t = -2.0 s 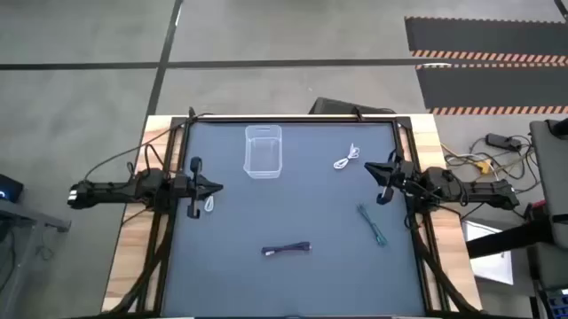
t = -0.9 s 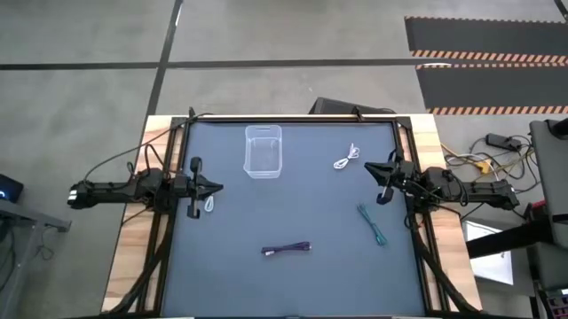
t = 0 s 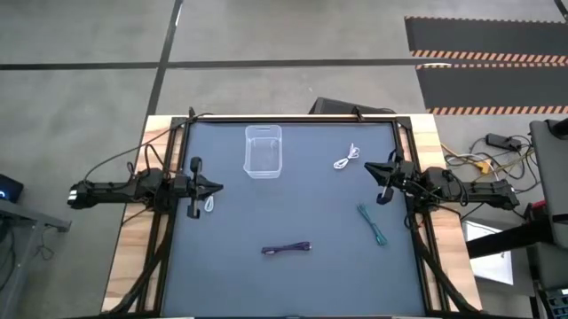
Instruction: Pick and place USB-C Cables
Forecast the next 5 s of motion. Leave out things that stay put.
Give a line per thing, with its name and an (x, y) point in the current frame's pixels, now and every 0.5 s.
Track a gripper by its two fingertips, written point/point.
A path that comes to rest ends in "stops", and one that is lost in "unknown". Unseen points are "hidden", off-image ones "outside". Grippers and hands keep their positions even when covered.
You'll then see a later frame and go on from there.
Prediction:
robot's left gripper: (222, 189)/(222, 189) (222, 189)/(222, 189) (218, 185)/(218, 185) (208, 172)/(208, 172) (189, 162)/(189, 162) (185, 160)/(185, 160) stops
robot's right gripper: (362, 167)/(362, 167) (362, 167)/(362, 167) (362, 169)/(362, 169) (362, 168)/(362, 168) (367, 161)/(367, 161) (357, 153)/(357, 153) (357, 148)/(357, 147) (355, 141)/(355, 141) (347, 136)/(347, 136) (340, 141)/(340, 141) (338, 149)/(338, 145)

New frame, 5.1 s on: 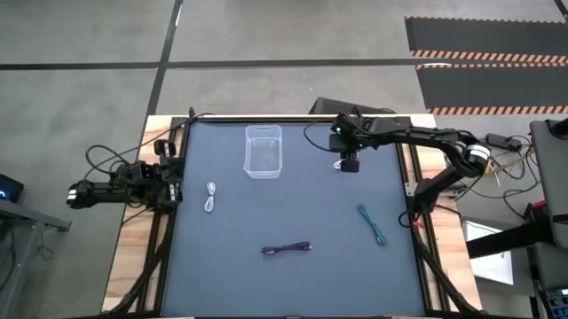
white coiled USB-C cable: (347, 157) (347, 157) (347, 157) (347, 157) (346, 158) (347, 154) hidden (313, 127) (295, 126) (280, 124) (266, 126)
robot's right gripper: (338, 151)/(338, 145) (345, 159)/(345, 152) (347, 163)/(346, 157) (346, 161)/(346, 159) (345, 158)/(345, 157) (343, 151)/(343, 150) (337, 141)/(337, 140) (310, 129)/(311, 128) (292, 127)/(293, 127) (277, 127)/(278, 126) (263, 128)/(264, 128)

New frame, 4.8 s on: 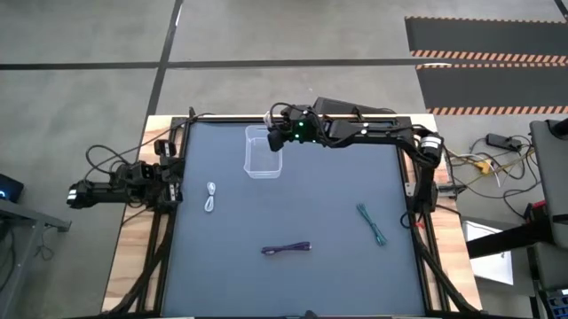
white coiled USB-C cable: (271, 125) (259, 128) (257, 128) (258, 129) (260, 130) (260, 128) (255, 123) (245, 125) (245, 133) (252, 140) (256, 145)
robot's right gripper: (268, 128)/(269, 127) (257, 130)/(258, 129) (254, 132)/(255, 131) (257, 133)/(258, 133) (260, 133)/(261, 133) (258, 131)/(259, 130) (253, 123)/(254, 123) (246, 124)/(247, 123) (246, 137)/(247, 137) (251, 143)/(252, 143) (255, 149)/(256, 148)

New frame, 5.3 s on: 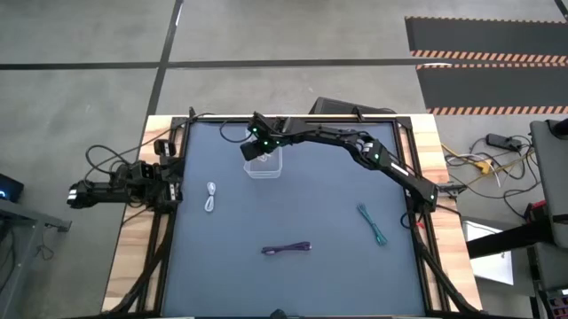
robot's left gripper: (185, 160)/(185, 160) (185, 160)/(185, 160) (185, 160)/(185, 160) (185, 160)/(185, 160) (185, 160)/(185, 160) (185, 160)/(185, 160) (187, 161)/(187, 161) (188, 161)/(188, 161) (197, 164)/(197, 164) (218, 169)/(218, 169) (233, 167)/(233, 167)
robot's right gripper: (256, 150)/(257, 150) (255, 150)/(258, 148) (253, 148)/(258, 146) (249, 149)/(252, 146) (241, 168)/(243, 165) (247, 176)/(248, 173) (263, 178)/(264, 175) (288, 180)/(288, 178) (311, 183)/(312, 180) (325, 180)/(326, 177) (337, 178)/(337, 175)

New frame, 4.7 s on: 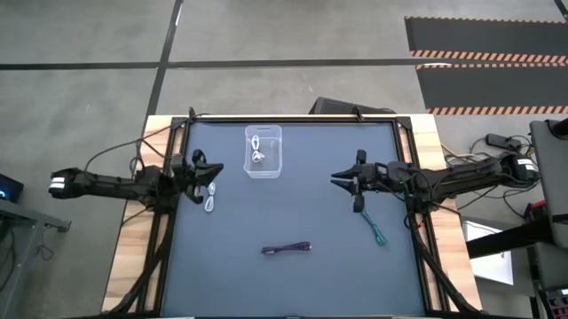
robot's left gripper: (225, 168)/(225, 168) (241, 171)/(241, 171) (236, 183)/(236, 183) (229, 192)/(229, 192) (229, 193)/(229, 193) (229, 193)/(229, 193) (229, 193)/(229, 193) (228, 195)/(228, 195) (214, 199)/(214, 199) stops
robot's right gripper: (330, 180)/(331, 177) (339, 178)/(339, 175) (339, 178)/(340, 175) (341, 179)/(341, 176) (346, 178)/(347, 175) (349, 178)/(349, 175) (349, 178)/(349, 175) (353, 174)/(353, 171) stops

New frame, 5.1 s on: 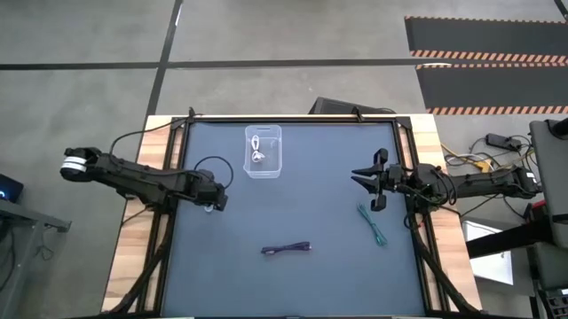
white coiled USB-C cable: (209, 197) (209, 197) (209, 197) (212, 195) (229, 185) (254, 174) (261, 165) (269, 152) (264, 144) (269, 143) (271, 144)
robot's left gripper: (212, 200)/(213, 200) (210, 197)/(217, 199) (212, 198)/(220, 201) (217, 200)/(218, 200) (227, 187)/(228, 187) (254, 177)/(255, 179) (261, 165)/(262, 166) (269, 152)/(270, 153) (267, 144)/(268, 145) stops
robot's right gripper: (353, 176)/(353, 173) (353, 176)/(353, 173) (352, 176)/(353, 173) (353, 176)/(353, 173) (354, 175)/(354, 172) (358, 173)/(358, 170) (359, 175)/(359, 172) (364, 170)/(364, 167) stops

